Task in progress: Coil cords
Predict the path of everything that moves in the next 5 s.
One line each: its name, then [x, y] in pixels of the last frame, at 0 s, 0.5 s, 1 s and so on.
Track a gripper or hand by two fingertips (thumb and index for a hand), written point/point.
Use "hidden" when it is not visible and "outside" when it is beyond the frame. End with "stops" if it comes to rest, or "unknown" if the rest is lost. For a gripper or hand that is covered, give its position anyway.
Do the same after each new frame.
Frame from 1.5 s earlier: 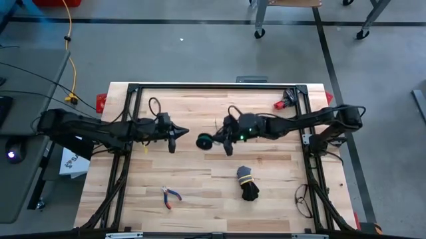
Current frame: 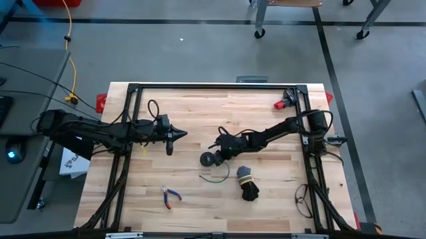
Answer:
robot's left gripper: [186, 133]/[186, 133] [186, 133]/[186, 133] [182, 134]/[182, 134] [175, 142]/[175, 142] [175, 144]/[175, 144] [175, 144]/[175, 144] [175, 144]/[175, 144] [172, 142]/[172, 142] [171, 141]/[171, 141] stops
robot's right gripper: [212, 159]/[213, 158] [217, 152]/[221, 148] [225, 140]/[229, 135] [243, 130]/[244, 130] [256, 135]/[256, 135] [259, 135]/[259, 135] [263, 134]/[263, 134] [272, 120]/[272, 120] [270, 123]/[270, 123] stops

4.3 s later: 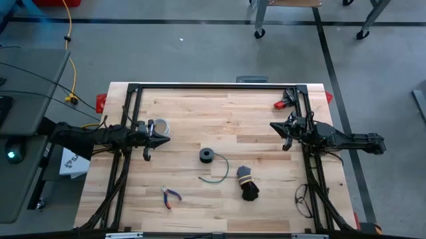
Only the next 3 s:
human hand: outside outside [0, 173]/[1, 155] [0, 155]/[12, 139] [0, 152]/[9, 138] stops

